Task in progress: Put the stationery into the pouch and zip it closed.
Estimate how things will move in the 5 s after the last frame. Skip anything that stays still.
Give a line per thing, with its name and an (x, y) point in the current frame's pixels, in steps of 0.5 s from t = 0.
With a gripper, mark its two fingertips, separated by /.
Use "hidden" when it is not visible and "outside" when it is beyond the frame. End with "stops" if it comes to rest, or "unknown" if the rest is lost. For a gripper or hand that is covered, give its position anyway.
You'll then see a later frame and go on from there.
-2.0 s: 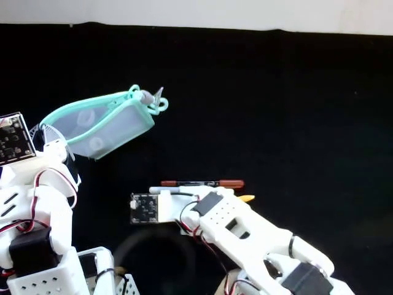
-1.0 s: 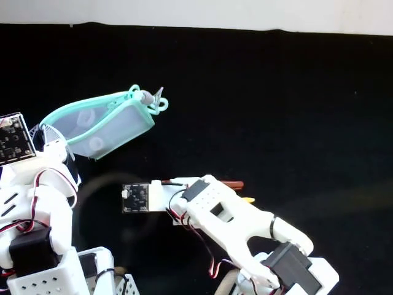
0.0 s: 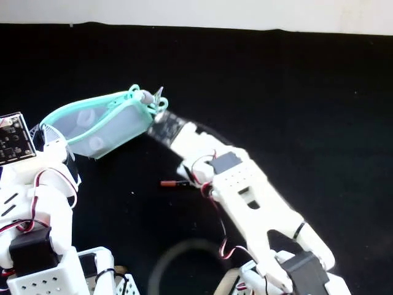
white pen: (212, 179) (212, 185) (212, 191) (205, 200) (171, 222) (162, 227) (159, 229) (159, 229) (156, 229) (151, 227) (162, 202)
right gripper: (198, 172)/(203, 163) (197, 165)/(203, 158) (197, 159)/(203, 153) (190, 167)/(197, 162) (181, 179)/(190, 174) (155, 199)/(170, 191) (146, 211)/(167, 198) (144, 216)/(164, 205) (144, 217)/(155, 210) (140, 211)/(147, 207) (150, 178)/(158, 175)

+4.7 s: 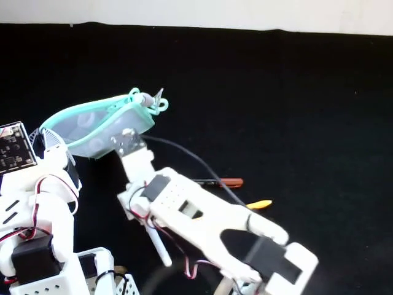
mesh pouch with mint trim: (103, 125) (103, 125) (103, 125) (103, 125) (103, 125) (103, 125) (103, 126) (103, 127) (103, 127) (105, 131) (103, 133)
white pen: (149, 226) (170, 187) (167, 139) (144, 87) (107, 58) (59, 65) (58, 73) (71, 96) (93, 120) (83, 140) (85, 144)
left gripper: (39, 128)/(44, 128) (39, 128)/(44, 128) (39, 128)/(44, 128) (39, 128)/(44, 128) (39, 128)/(44, 128) (39, 128)/(44, 128) (39, 128)/(44, 128) (39, 128)/(44, 128) (39, 128)/(44, 128) (38, 128)/(43, 128) (31, 132)/(36, 132)
right gripper: (137, 208)/(144, 204) (159, 158)/(168, 155) (153, 106)/(166, 103) (122, 55)/(140, 49) (73, 26)/(91, 20) (21, 40)/(37, 28) (22, 52)/(36, 42) (40, 82)/(53, 73) (76, 114)/(88, 107) (71, 141)/(80, 132) (73, 147)/(83, 136)

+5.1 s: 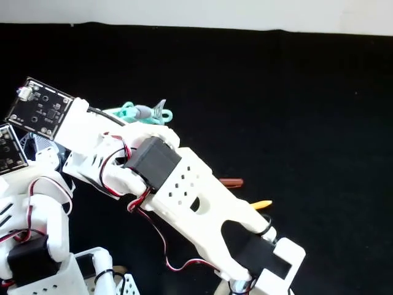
mesh pouch with mint trim: (103, 134) (103, 128) (107, 125) (117, 127) (121, 128) (121, 128) (120, 128) (118, 128) (115, 127) (111, 127) (111, 127)
white pen: (85, 144) (88, 137) (96, 133) (110, 133) (115, 133) (115, 134) (115, 134) (111, 132) (107, 130) stops
left gripper: (29, 132)/(34, 132) (34, 128)/(39, 128) (44, 124)/(50, 124) (62, 119)/(68, 120) (69, 118)/(75, 119) (69, 119)/(75, 120) (69, 120)/(75, 120) (64, 121)/(70, 121) (60, 121)/(65, 122) (53, 122)/(59, 123) (53, 122)/(59, 123)
right gripper: (73, 149)/(84, 136) (100, 123)/(116, 108) (148, 104)/(169, 89) (230, 92)/(254, 83) (257, 107)/(279, 97) (248, 138)/(265, 126) (239, 169)/(251, 154) (233, 181)/(242, 164) (227, 194)/(233, 175) (222, 210)/(225, 190) (208, 225)/(206, 203)

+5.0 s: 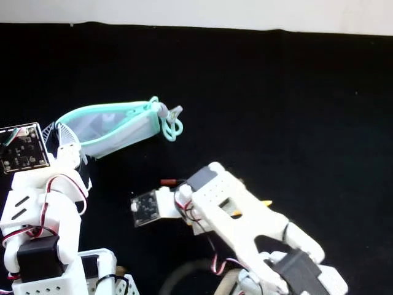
yellow pen: (230, 213) (230, 213) (236, 207) (243, 201) (249, 194) (233, 145) (223, 85) (203, 37) (154, 44) (125, 60) (118, 60)
right gripper: (208, 225)/(206, 203) (204, 224)/(203, 213) (209, 209)/(210, 199) (213, 193)/(217, 186) (218, 178)/(223, 173) (218, 111)/(230, 108) (237, 43)/(249, 46) (226, 7)/(240, 8) (163, 5)/(176, 6) (123, 16)/(136, 17) (113, 17)/(126, 17)

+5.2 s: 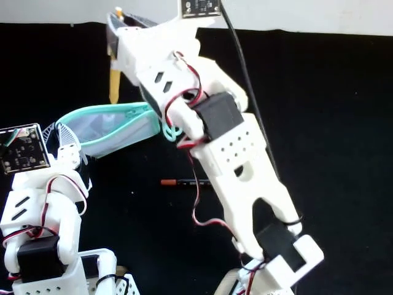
mesh pouch with mint trim: (111, 127) (111, 127) (111, 127) (109, 128) (108, 128) (108, 128) (108, 127) (108, 128) (109, 130) (108, 133) (106, 138)
yellow pen: (116, 57) (114, 42) (109, 54) (105, 76) (103, 103) (103, 119) hidden (109, 123) (109, 127) (107, 133) (102, 140)
left gripper: (53, 123)/(59, 124) (53, 123)/(59, 124) (53, 122)/(59, 123) (50, 123)/(56, 123) (50, 123)/(55, 124) (50, 123)/(55, 124) (50, 123)/(55, 124) (50, 123)/(55, 124) (51, 123)/(56, 124) (49, 123)/(55, 124) (45, 125)/(51, 126)
right gripper: (110, 14)/(123, 14) (108, 1)/(122, 1) (99, 11)/(115, 9) (91, 33)/(106, 31) (85, 74)/(98, 71) (87, 98)/(106, 90) (109, 80)/(142, 67) (126, 66)/(162, 56) (113, 83)/(146, 74) (103, 97)/(135, 88) (99, 105)/(131, 96)

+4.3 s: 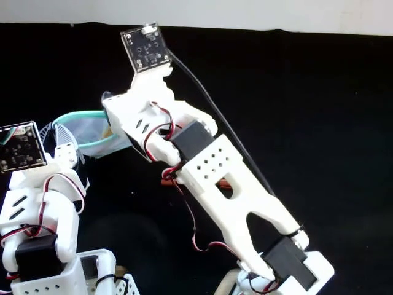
mesh pouch with mint trim: (109, 132) (107, 136) (104, 140) (101, 144) (106, 128) (106, 127) (105, 126) (105, 124) stops
yellow pen: (109, 130) (104, 137) (99, 144) (94, 151) (104, 127) (103, 125) (102, 124) (100, 123) (98, 122) (95, 120) (90, 118)
left gripper: (51, 123)/(56, 124) (47, 124)/(52, 125) (42, 125)/(48, 126) (38, 127)/(44, 128) (42, 125)/(47, 126) (42, 123)/(47, 124) (41, 121)/(47, 121) (41, 119)/(47, 119) (42, 116)/(47, 116) (42, 112)/(47, 113) (41, 109)/(47, 109)
right gripper: (105, 93)/(137, 85) (101, 101)/(132, 93) (96, 109)/(128, 100) (91, 117)/(123, 108) (110, 60)/(144, 49) (137, 90)/(165, 77) (163, 121)/(185, 105) (182, 147)/(199, 130) (188, 168)/(201, 150) (191, 183)/(200, 164) (190, 191)/(195, 171)

